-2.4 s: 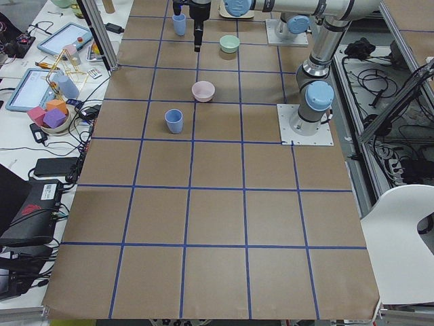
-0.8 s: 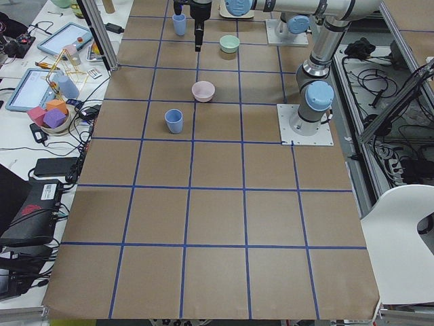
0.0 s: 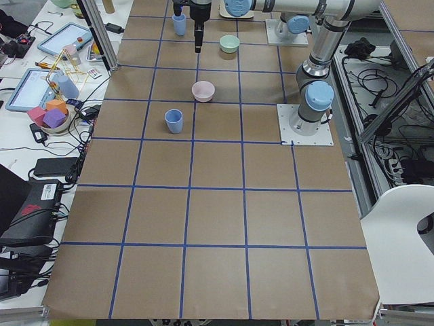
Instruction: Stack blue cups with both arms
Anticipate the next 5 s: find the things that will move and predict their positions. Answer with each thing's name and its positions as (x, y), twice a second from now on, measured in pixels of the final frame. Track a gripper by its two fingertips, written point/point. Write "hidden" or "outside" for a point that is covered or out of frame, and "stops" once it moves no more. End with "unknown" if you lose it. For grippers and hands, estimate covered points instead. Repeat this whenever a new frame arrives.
blue cup: (174, 121) (174, 121) (174, 121) (174, 121) (174, 121) (171, 115) (165, 105) (159, 94) (159, 80) (160, 68) (161, 59)
blue cup: (179, 24) hidden hidden hidden (179, 24) (180, 22) (181, 18) (182, 14) stops
right gripper: (198, 53)/(198, 50) (182, 72)/(182, 68) (175, 88)/(176, 83) (174, 100)/(175, 96) (173, 113)/(173, 109) (169, 113)/(170, 109) (164, 102)/(164, 98) (158, 90)/(159, 87) (157, 76)/(158, 73) (159, 64)/(159, 61) (160, 54)/(161, 51)
left gripper: outside outside outside outside (181, 20)/(182, 17) (181, 18)/(182, 15) (181, 14)/(182, 12) (181, 10)/(182, 8) stops

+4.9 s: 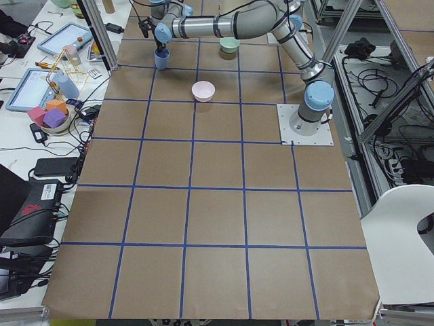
blue cup: (186, 14) (180, 15) (174, 15) (169, 19) (165, 27) (161, 35) (159, 42) (159, 50) stops
right gripper: (160, 54)/(161, 52) (162, 51)/(162, 49) (164, 48)/(164, 45) (169, 46)/(169, 43) (178, 46)/(178, 43) (187, 46)/(187, 43) (192, 46)/(192, 42) stops
left gripper: (185, 10)/(186, 8) (179, 10)/(181, 8) (173, 10)/(175, 9) (168, 14)/(170, 12) (164, 21)/(167, 19) (161, 28)/(163, 26) (159, 34)/(162, 32) (161, 38)/(163, 35) (158, 38)/(164, 32) outside outside

